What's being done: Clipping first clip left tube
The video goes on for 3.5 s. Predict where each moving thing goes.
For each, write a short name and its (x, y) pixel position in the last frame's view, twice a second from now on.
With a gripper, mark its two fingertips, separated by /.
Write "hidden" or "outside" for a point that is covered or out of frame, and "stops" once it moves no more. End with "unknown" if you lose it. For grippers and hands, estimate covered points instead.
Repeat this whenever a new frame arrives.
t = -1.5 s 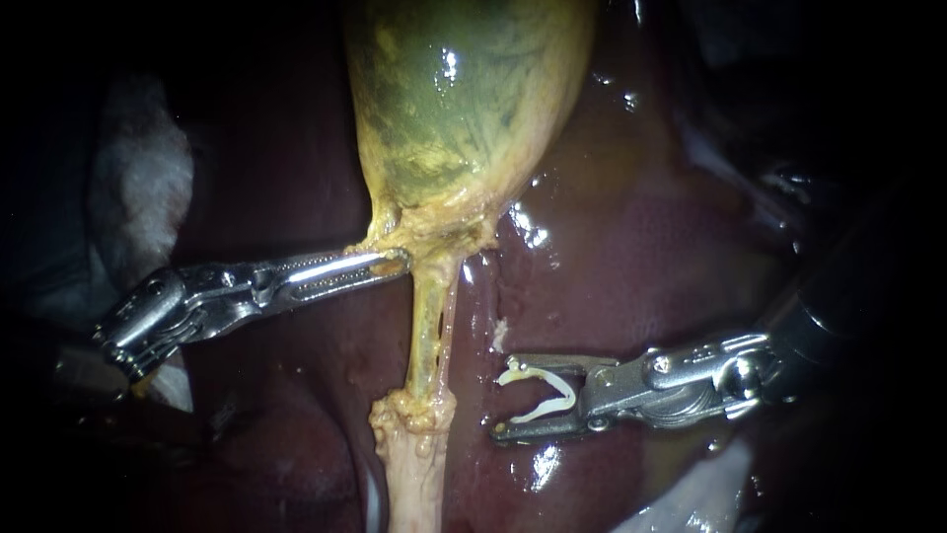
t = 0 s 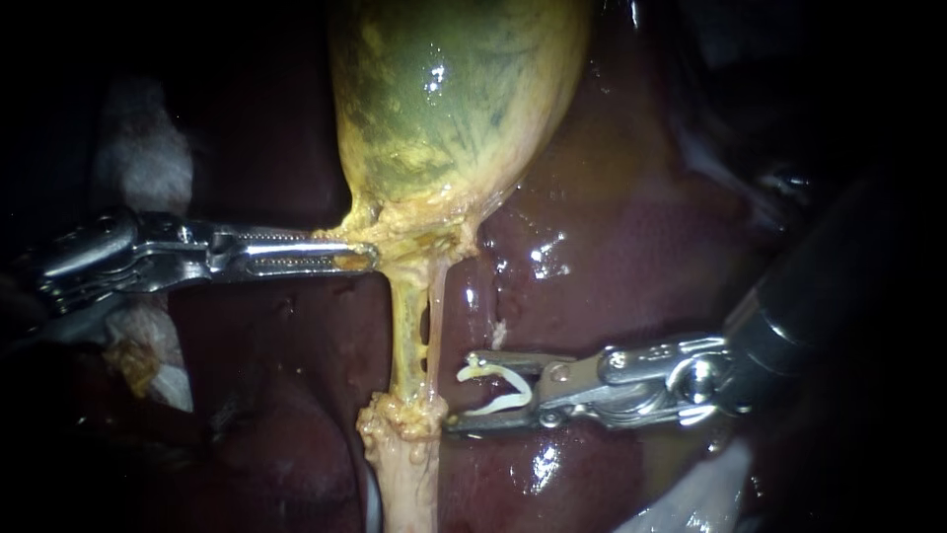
white surgical clip: (497, 391) (474, 378) (452, 365) (432, 358) (412, 364) (404, 368) (401, 371) (398, 374)
right gripper: (469, 358)/(444, 425) (449, 347)/(423, 411) (429, 336)/(403, 396) (413, 330)/(386, 388) (397, 341)/(368, 391) (388, 349)/(363, 393) (380, 355)/(363, 387) (373, 362)/(364, 381)

